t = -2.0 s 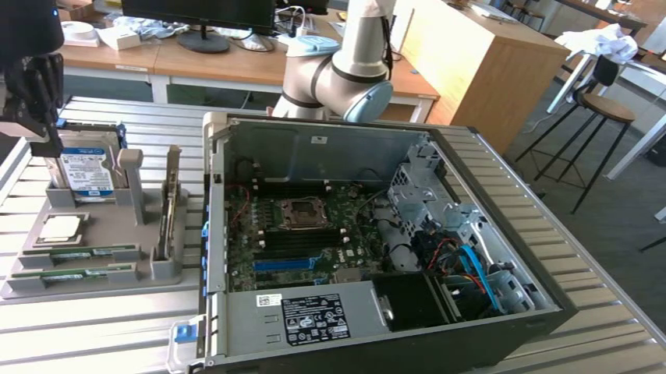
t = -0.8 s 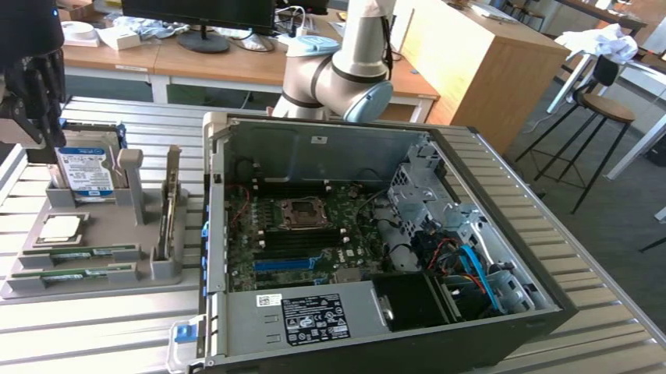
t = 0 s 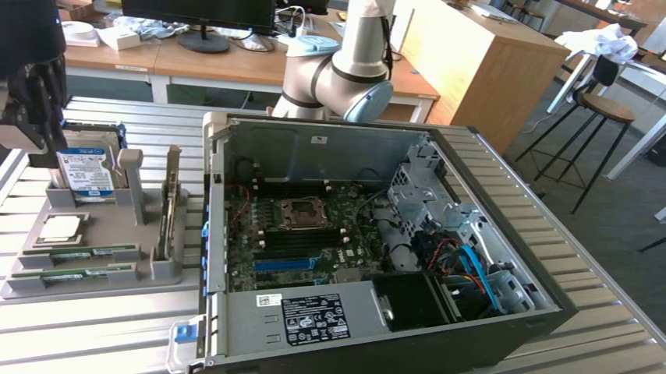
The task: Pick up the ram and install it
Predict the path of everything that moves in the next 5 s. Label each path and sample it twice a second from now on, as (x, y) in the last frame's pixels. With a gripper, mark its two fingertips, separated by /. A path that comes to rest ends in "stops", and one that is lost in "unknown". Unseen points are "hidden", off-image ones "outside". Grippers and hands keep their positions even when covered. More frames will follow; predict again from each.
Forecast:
gripper: (57, 151)/(50, 166) (59, 156)/(52, 171) (60, 161)/(53, 176) (62, 165)/(55, 180) (63, 168)/(56, 183) (64, 171)/(57, 186) (65, 174)/(58, 189) (66, 177)/(59, 192) (67, 179)/(60, 194) stops

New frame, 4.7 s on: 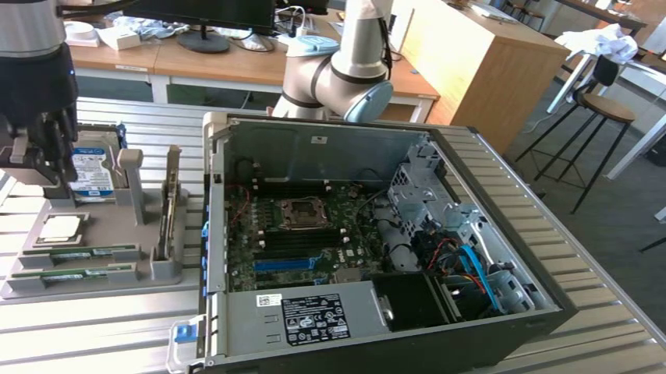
gripper: (68, 182)/(61, 197) (68, 184)/(62, 199) (69, 186)/(63, 201) (70, 189)/(64, 204) (71, 192)/(65, 207) (72, 195)/(66, 210) (73, 197)/(67, 212) (74, 200)/(68, 215) (75, 202)/(69, 217) (75, 205)/(70, 220) (76, 207)/(71, 222)

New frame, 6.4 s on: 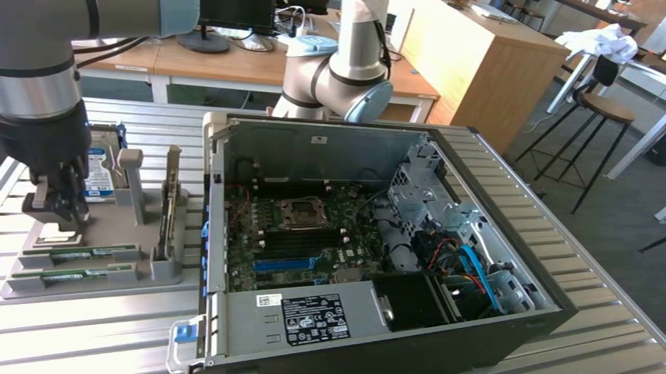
gripper: (79, 215)/(74, 230) (80, 217)/(74, 232) (81, 222)/(76, 237) (79, 226)/(74, 242) (78, 229)/(73, 245) (77, 231)/(72, 247) (77, 231)/(72, 247) (77, 233)/(71, 249) (77, 233)/(71, 249) (77, 235)/(72, 251) (78, 238)/(73, 254)

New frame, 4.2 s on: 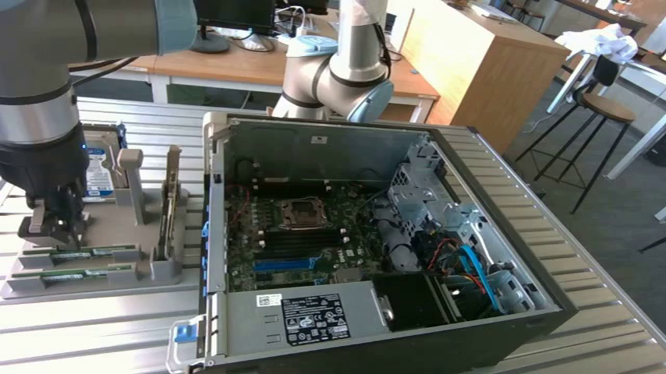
gripper: (77, 233)/(71, 249) (78, 236)/(72, 252) (79, 239)/(73, 255) (79, 240)/(74, 256) (78, 241)/(73, 258) (79, 242)/(73, 258) (79, 243)/(74, 259) stops

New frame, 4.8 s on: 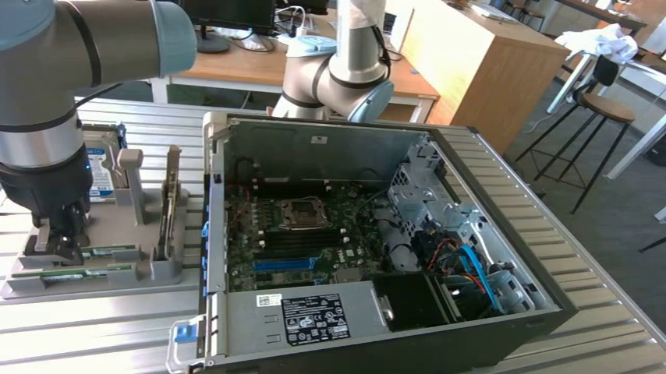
gripper: (80, 248)/(75, 264) (80, 249)/(75, 265) (81, 251)/(76, 267) (82, 253)/(77, 269) (82, 255)/(77, 271) (83, 256)/(78, 273) (83, 258)/(78, 274) (84, 258)/(79, 274) (86, 258)/(82, 274) (90, 258)/(85, 274) (94, 258)/(89, 274)

